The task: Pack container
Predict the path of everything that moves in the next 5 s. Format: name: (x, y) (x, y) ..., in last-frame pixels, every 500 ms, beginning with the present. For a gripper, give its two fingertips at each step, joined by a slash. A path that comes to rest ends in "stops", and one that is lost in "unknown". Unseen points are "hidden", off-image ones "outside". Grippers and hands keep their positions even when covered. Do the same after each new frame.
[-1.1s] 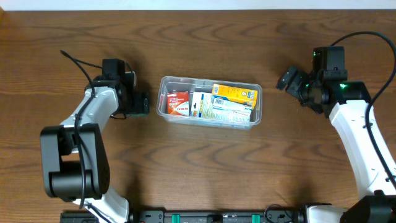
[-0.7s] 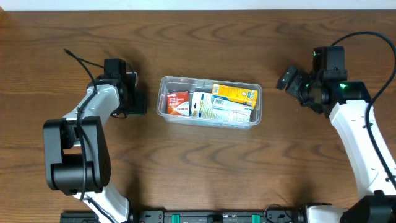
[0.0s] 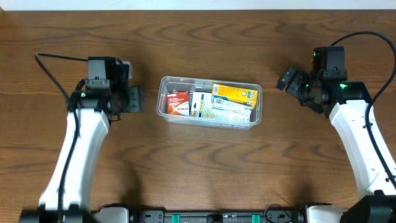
small dark green box with white ring: (130, 100) (171, 99) (177, 100) (180, 101) stops
robot's left gripper: (124, 95)/(143, 96) (164, 90)/(182, 93) (167, 90)/(189, 93) (130, 94)/(162, 94) (111, 102)/(148, 101) (94, 105)/(134, 104) (85, 133)/(121, 126) (99, 143)/(132, 138) (102, 146)/(134, 141) stops

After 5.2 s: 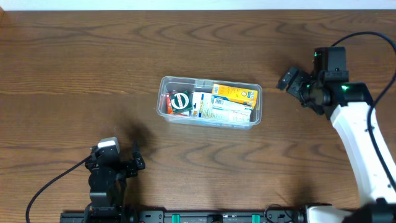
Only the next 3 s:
robot's right gripper: (282, 79)/(308, 96) (318, 98)/(345, 118) (312, 132)/(337, 150) (309, 135)/(334, 152) stops

